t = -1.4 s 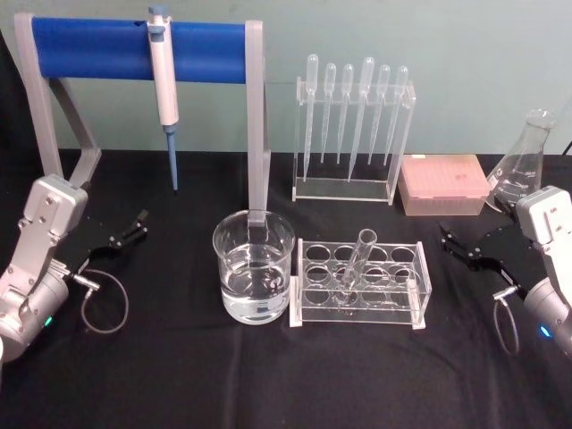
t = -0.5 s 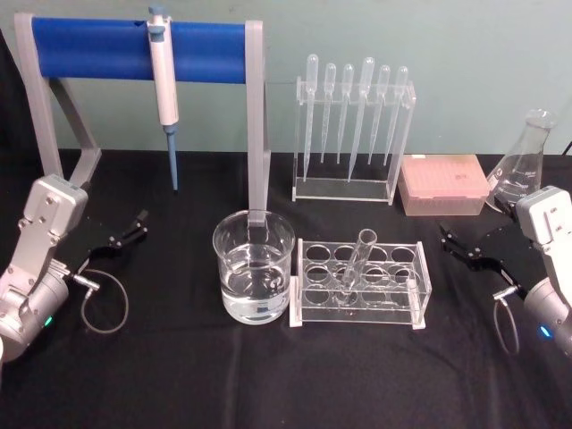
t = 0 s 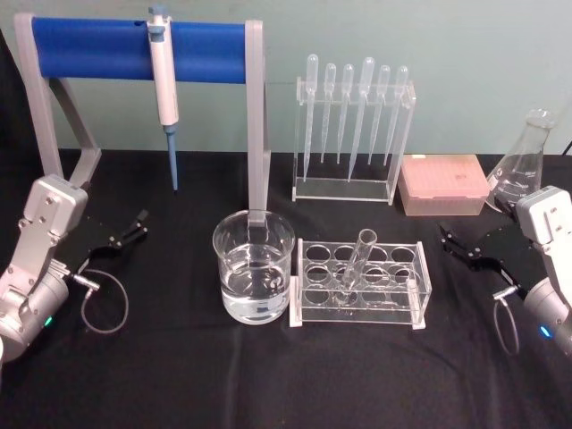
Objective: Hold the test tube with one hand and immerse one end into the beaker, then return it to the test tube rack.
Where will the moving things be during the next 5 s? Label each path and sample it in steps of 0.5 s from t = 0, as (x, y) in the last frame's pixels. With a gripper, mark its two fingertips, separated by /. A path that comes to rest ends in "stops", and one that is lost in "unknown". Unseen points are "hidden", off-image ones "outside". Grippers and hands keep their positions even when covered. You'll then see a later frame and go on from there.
robot's right gripper: (445, 230)/(496, 203) (441, 220)/(492, 193) (439, 222)/(489, 188) (424, 272)/(463, 225) (391, 313)/(414, 256) (365, 308)/(386, 251) (351, 294)/(373, 238) (340, 288)/(363, 234) (340, 286)/(362, 235) (344, 274)/(356, 245) (350, 266)/(355, 253)

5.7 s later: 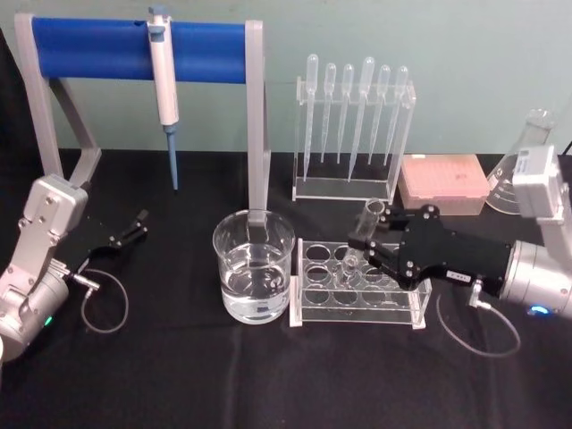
glass test tube: (360, 243) (366, 216) (369, 202) (367, 196) stops
robot's right gripper: (353, 241)/(359, 227) (361, 209)/(367, 196) (364, 196)/(371, 183) (362, 187)/(369, 174) stops

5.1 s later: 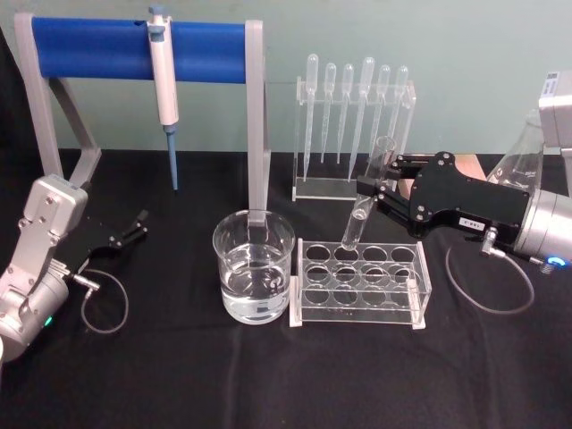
glass test tube: (367, 193) (367, 193) (367, 193) (356, 186) (329, 168) (301, 149) (271, 162) (261, 196) (260, 222) (261, 232) (260, 241)
robot's right gripper: (362, 187)/(369, 174) (362, 187)/(369, 174) (362, 187)/(369, 174) (362, 187)/(369, 174) (352, 180)/(359, 167) (299, 143)/(306, 128) (259, 153)/(265, 139) (253, 195)/(259, 181) (251, 220)/(257, 207) (253, 231)/(259, 219) (253, 236)/(258, 224)

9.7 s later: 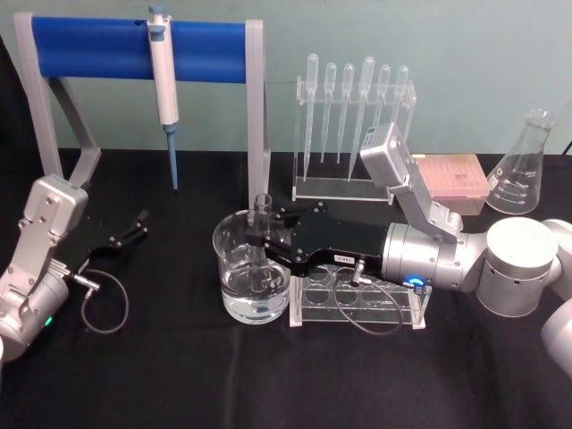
glass test tube: (259, 243) (262, 229) (264, 216) (280, 196) (317, 167) (357, 177) (378, 207) (373, 225) (370, 238) (363, 252) (360, 258)
robot's right gripper: (253, 239)/(259, 227) (253, 239)/(259, 227) (255, 219)/(261, 207) (263, 185)/(269, 172) (295, 151)/(302, 137) (367, 169)/(374, 155) (373, 202)/(379, 189) (369, 219)/(375, 206) (367, 231)/(373, 219) (359, 248)/(365, 235) (356, 255)/(362, 242)

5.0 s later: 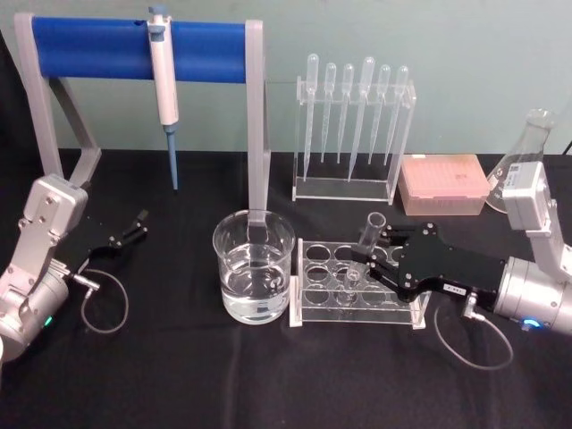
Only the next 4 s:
robot's right gripper: (356, 255)/(362, 242) (355, 256)/(362, 240) (348, 264)/(368, 223) (369, 220)/(400, 163) (431, 160)/(480, 128) (480, 155)/(540, 138) stops

